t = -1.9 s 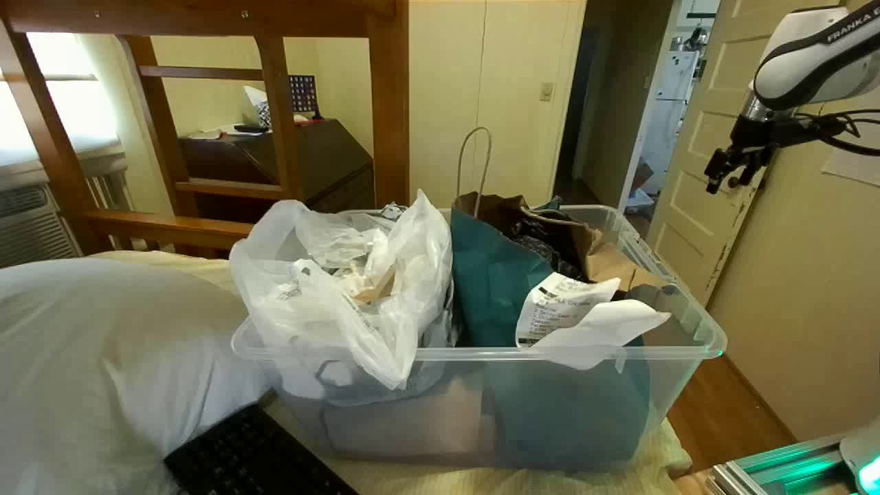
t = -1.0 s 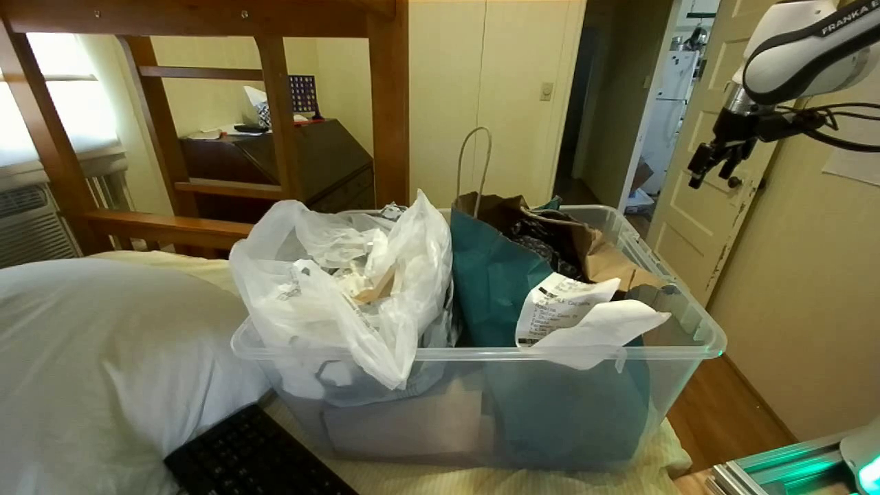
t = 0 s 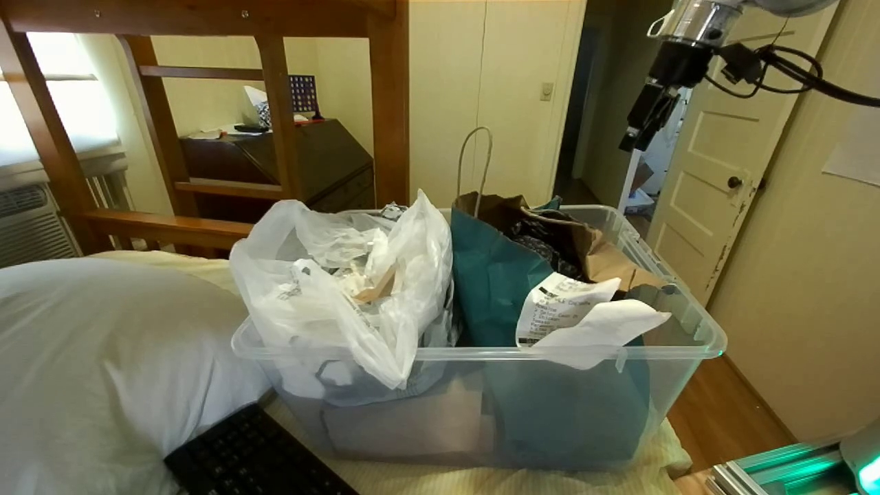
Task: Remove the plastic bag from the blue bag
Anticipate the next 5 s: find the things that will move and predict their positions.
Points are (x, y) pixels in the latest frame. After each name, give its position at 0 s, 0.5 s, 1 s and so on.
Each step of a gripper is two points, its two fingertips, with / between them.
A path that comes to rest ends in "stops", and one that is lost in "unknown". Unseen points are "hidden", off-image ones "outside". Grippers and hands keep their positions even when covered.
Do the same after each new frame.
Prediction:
gripper: (639, 150)/(625, 151) (625, 139)/(627, 134) (609, 126)/(613, 123) (587, 130)/(582, 127) (563, 156)/(539, 147) (548, 157)/(524, 146) (537, 155)/(505, 137) (540, 181)/(499, 160) (535, 211)/(493, 194) (528, 206)/(487, 192) (513, 207)/(471, 192)

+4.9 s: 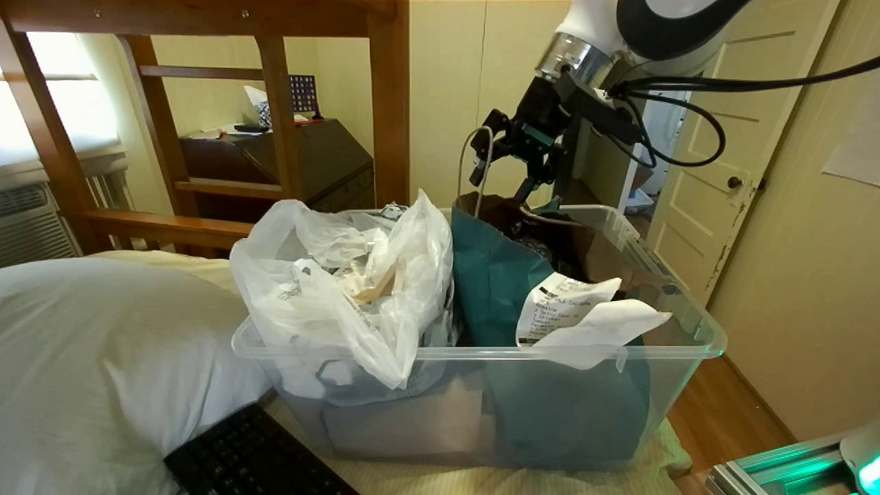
gripper: (516, 201)/(475, 186) (502, 219)/(462, 204) (501, 219)/(461, 204) (501, 219)/(461, 204) (501, 219)/(461, 204) (506, 227)/(466, 213) (498, 230)/(462, 216) (471, 234)/(453, 228) (469, 242)/(443, 235) (477, 242)/(452, 237) (480, 246)/(448, 239)

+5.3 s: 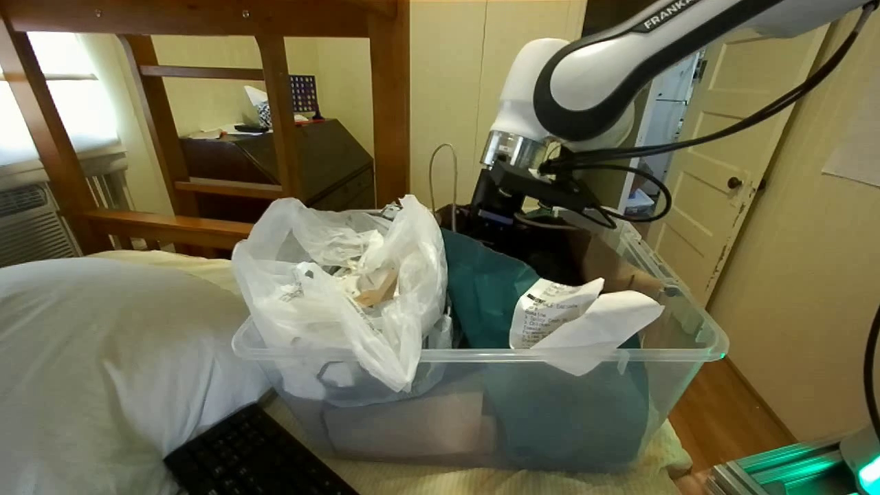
clear zip bag with pink seal: hidden hidden hidden hidden hidden hidden hidden (492, 256) (484, 208) (482, 198) (481, 188)
white printed leaflet: hidden hidden hidden hidden hidden hidden hidden hidden (496, 164) (494, 152) (500, 141)
gripper: (490, 282)/(450, 274) (491, 310)/(455, 304) (495, 308)/(455, 299) (492, 304)/(453, 293) (483, 301)/(459, 294) (465, 292)/(462, 291) (474, 272)/(472, 272) (479, 201)/(478, 200) (468, 148)/(466, 148) (464, 137)/(462, 136) (471, 125)/(470, 125)

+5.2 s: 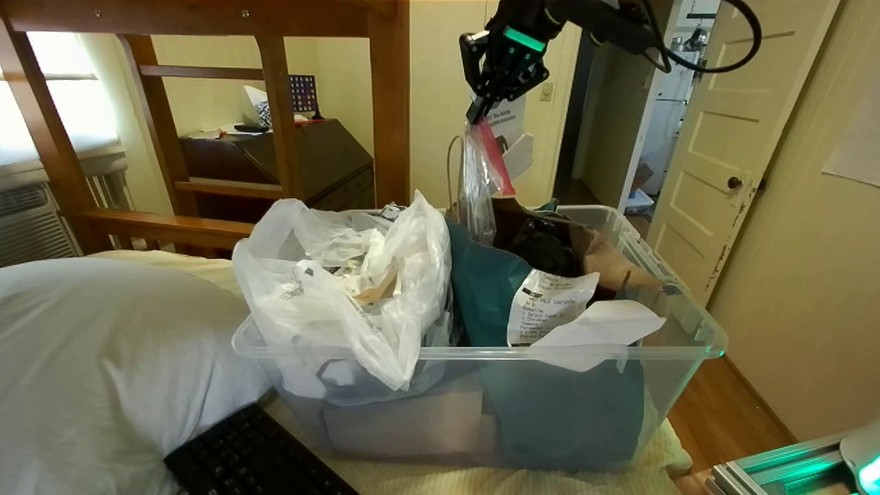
clear zip bag with pink seal: (481, 184) (479, 175) (472, 176) (465, 177) (462, 179) (479, 188) (495, 188) (517, 189) (533, 190) stops
white printed leaflet: (503, 136) (510, 125) (495, 126) (479, 129) (465, 131) hidden hidden hidden hidden hidden hidden
gripper: (473, 120)/(471, 120) (473, 105)/(472, 105) (472, 101)/(470, 101) (456, 92)/(454, 92) (430, 111)/(429, 111) (442, 125)/(440, 124) (465, 134)/(455, 130) (506, 139)/(464, 127) (568, 130)/(504, 128) (623, 92)/(549, 99) outside

